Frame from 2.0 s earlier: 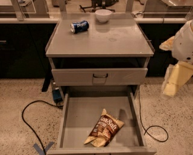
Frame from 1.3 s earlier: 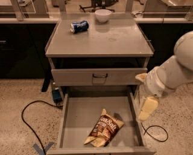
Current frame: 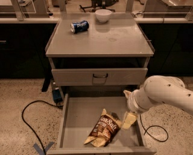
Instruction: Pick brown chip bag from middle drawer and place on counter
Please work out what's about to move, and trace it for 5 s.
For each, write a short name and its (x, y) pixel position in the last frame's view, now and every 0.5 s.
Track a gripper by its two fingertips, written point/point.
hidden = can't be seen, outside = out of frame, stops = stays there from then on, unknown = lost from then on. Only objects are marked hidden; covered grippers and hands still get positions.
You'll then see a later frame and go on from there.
robot gripper: (123, 129)/(124, 91) (119, 137)/(119, 101) (114, 146)/(113, 112) (110, 152)/(110, 118) (110, 150)/(109, 117) (109, 143)/(107, 112) (109, 139)/(106, 110) (108, 136)/(105, 110) (107, 137)/(104, 112) (105, 137)/(104, 116) (104, 134)/(104, 123)

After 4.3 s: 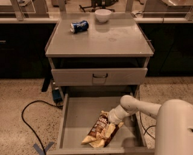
brown chip bag: (103, 130) (102, 131) (102, 131) (97, 124) (90, 110) (89, 94) (88, 78) (87, 73) (84, 58) (84, 44) (89, 33)
robot gripper: (106, 138)/(104, 114) (105, 135)/(104, 121) (104, 134)/(104, 124) (101, 125)/(100, 117) (95, 109)/(95, 102) (93, 94)/(93, 87) (91, 78)/(92, 72) (90, 73)/(91, 67) (87, 58)/(87, 52) (87, 43)/(88, 36) (93, 33)/(92, 27)

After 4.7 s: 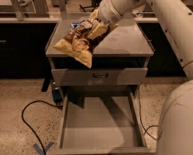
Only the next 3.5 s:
brown chip bag: (84, 39) (91, 31) (96, 25) (99, 24) (99, 27) (98, 33) stops
robot gripper: (88, 38)/(88, 31) (95, 31)/(95, 25) (99, 26)/(98, 20) (100, 24)/(100, 19) (101, 28)/(100, 22) (101, 33)/(101, 27) (100, 33)/(100, 27) (100, 32)/(100, 23)

